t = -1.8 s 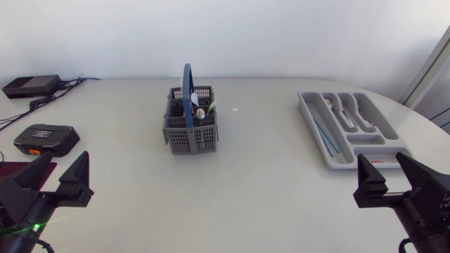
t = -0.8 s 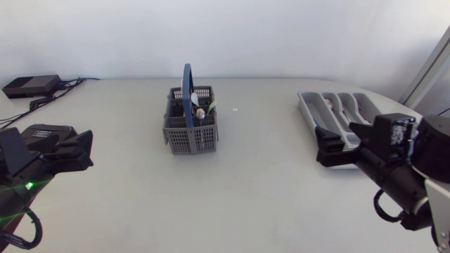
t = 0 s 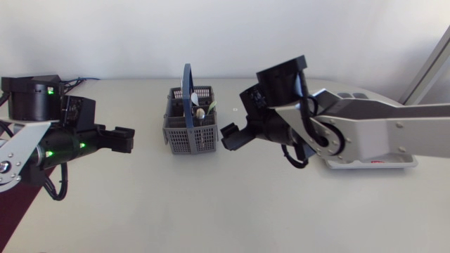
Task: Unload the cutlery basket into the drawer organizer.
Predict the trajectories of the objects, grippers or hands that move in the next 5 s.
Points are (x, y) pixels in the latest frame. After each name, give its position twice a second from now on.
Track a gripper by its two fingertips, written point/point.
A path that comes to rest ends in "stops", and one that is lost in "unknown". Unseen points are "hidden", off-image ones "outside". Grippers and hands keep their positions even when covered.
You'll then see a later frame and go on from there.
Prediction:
gray cutlery basket with blue handle: (191, 119) (191, 119) (191, 119) (209, 132) (228, 144) (236, 149) (237, 149) (238, 149) (240, 148) (239, 150) (226, 155)
silver fork: (182, 95) (182, 95) (182, 95) (195, 108) (207, 121) (213, 126) (214, 126) (215, 126) (215, 127) (212, 134) (197, 149)
robot's left gripper: (106, 129)/(137, 134) (117, 121)/(144, 125) (119, 122)/(145, 126) (120, 123)/(146, 127) (129, 123)/(155, 129) (147, 118)/(171, 125) (175, 108)/(196, 115) (203, 102)/(209, 103) (209, 117)/(209, 117) (204, 129)/(204, 129) (190, 149)/(190, 149)
robot's right gripper: (227, 131)/(255, 115) (186, 120)/(211, 107) (175, 114)/(188, 106) (189, 125)/(194, 122) (223, 147)/(227, 143) (240, 163)/(258, 144) (259, 184)/(278, 160) (263, 182)/(268, 175) (261, 176)/(263, 173) (276, 168)/(279, 165) (274, 163)/(277, 161)

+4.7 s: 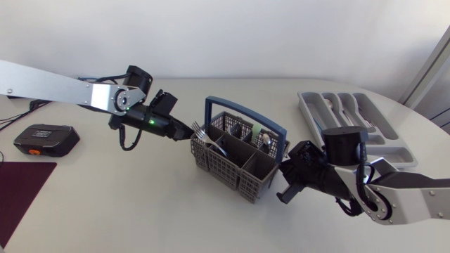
gray cutlery basket with blue handle: (238, 153) (219, 156) (212, 148) (213, 150) (214, 151) (214, 149) (214, 148) (218, 148) (222, 145) stops
silver fork: (209, 141) (189, 155) (183, 149) (184, 153) (184, 155) (184, 151) (184, 150) (189, 150) (195, 149) stops
robot's left gripper: (201, 137)/(201, 137) (176, 155)/(177, 155) (172, 148)/(172, 148) (168, 153)/(169, 154) (164, 158)/(165, 161) (179, 162)/(181, 164) (160, 145)/(162, 147) (174, 159)/(176, 162) (183, 156)/(185, 158) (164, 137)/(170, 144) (160, 140)/(169, 150)
robot's right gripper: (277, 168)/(280, 165) (262, 159)/(265, 156) (256, 149)/(259, 146) (262, 146)/(273, 137) (262, 160)/(274, 148) (259, 166)/(271, 154) (264, 164)/(276, 152) (259, 167)/(270, 155) (265, 160)/(277, 149) (277, 146)/(293, 133) (233, 157)/(248, 139)

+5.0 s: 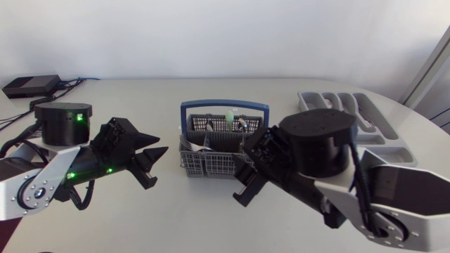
silver fork: (197, 148) (197, 148) hidden hidden hidden (221, 110) (248, 114) (281, 134) (282, 154) (271, 164) (266, 168)
robot's left gripper: (160, 140)/(169, 150) (154, 139)/(164, 149) (160, 146)/(169, 155) (162, 148)/(172, 157) (163, 147)/(172, 156) (172, 132)/(182, 141) (206, 127)/(216, 140) (259, 150)/(269, 166) (279, 168)/(288, 187) (275, 173)/(278, 183) (274, 177)/(275, 178)
robot's right gripper: (233, 157)/(248, 139) (192, 159)/(205, 142) (181, 154)/(190, 142) (186, 146)/(189, 142) (190, 135)/(191, 134) (204, 99)/(205, 98) (241, 103)/(242, 102) (281, 126)/(282, 125) (277, 143)/(278, 142) (262, 153)/(263, 152) (261, 152)/(262, 150)

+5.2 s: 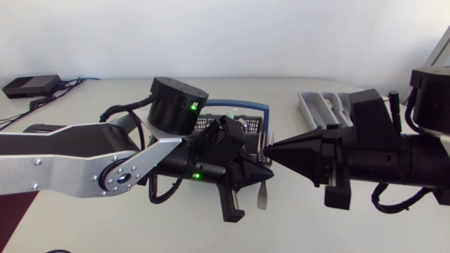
silver fork: (264, 170) (255, 153) (249, 139) (255, 138) (257, 139) (263, 135) (288, 117) (322, 92) (350, 75) (350, 87) (351, 98)
robot's left gripper: (274, 178)/(274, 179) (265, 167)/(265, 168) (256, 148)/(256, 148) (264, 150)/(265, 150) (266, 152)/(267, 152) (263, 142)/(269, 162) (241, 129)/(255, 159) (218, 119)/(238, 145) (205, 112)/(225, 136) (198, 118)/(218, 142) (194, 120)/(214, 144)
robot's right gripper: (261, 151)/(263, 150) (267, 148)/(281, 130) (261, 166)/(277, 140) (244, 199)/(254, 168) (240, 181)/(243, 171) (242, 175)/(243, 174) (277, 142)/(277, 142) (326, 111)/(326, 111) (352, 100)/(353, 100) (361, 106)/(361, 106) (354, 114)/(354, 114)

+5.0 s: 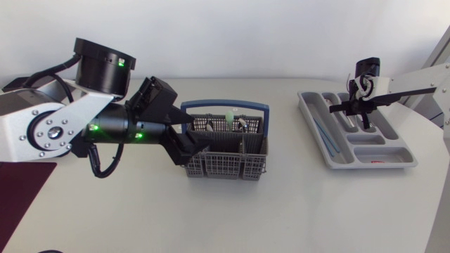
silver fork: (351, 98) (349, 112) (347, 115) (347, 115) (347, 115) (347, 115) (347, 115) (347, 115) (347, 115) hidden hidden
robot's left gripper: (194, 120)/(214, 144) (194, 121)/(214, 145) (190, 122)/(211, 146) (182, 124)/(203, 146) (177, 142)/(188, 154) (191, 148)/(191, 149) (187, 143)/(187, 143) (179, 167)/(179, 167) (181, 162)/(181, 162) (184, 148)/(184, 148) (189, 136)/(189, 136)
robot's right gripper: (354, 114)/(354, 114) (351, 119)/(354, 119) (349, 111)/(364, 110) (323, 99)/(344, 95) (286, 111)/(292, 109) (267, 111)/(268, 110) (260, 121)/(261, 121) (265, 121)/(266, 121) (258, 119)/(259, 119) (263, 136)/(264, 136) (252, 152)/(253, 151)

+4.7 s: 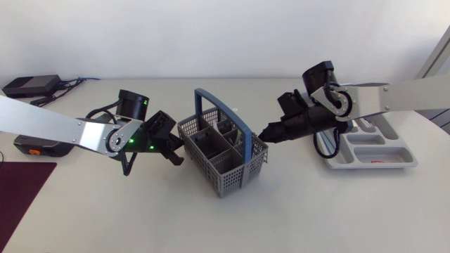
gray cutlery basket with blue handle: (224, 146) (219, 150) (219, 149) (218, 149) (217, 149) (207, 146) (211, 148) (221, 146) stops
robot's left gripper: (185, 144)/(185, 144) (191, 129)/(191, 129) (172, 137)/(172, 137) (187, 183)/(187, 183) (193, 180)/(193, 180) (173, 166)/(173, 166) (170, 153)/(170, 153) (183, 142)/(183, 142) (183, 141)/(183, 141) (179, 146)/(179, 146) (182, 148)/(182, 148)
robot's right gripper: (257, 141)/(258, 141) (250, 158)/(251, 158) (265, 129)/(266, 129) (254, 112)/(255, 112) (239, 113)/(239, 113) (244, 124)/(245, 124) (254, 144)/(255, 144) (262, 154)/(263, 154) (260, 160)/(261, 160) (263, 153)/(265, 152) (264, 153)/(265, 152)

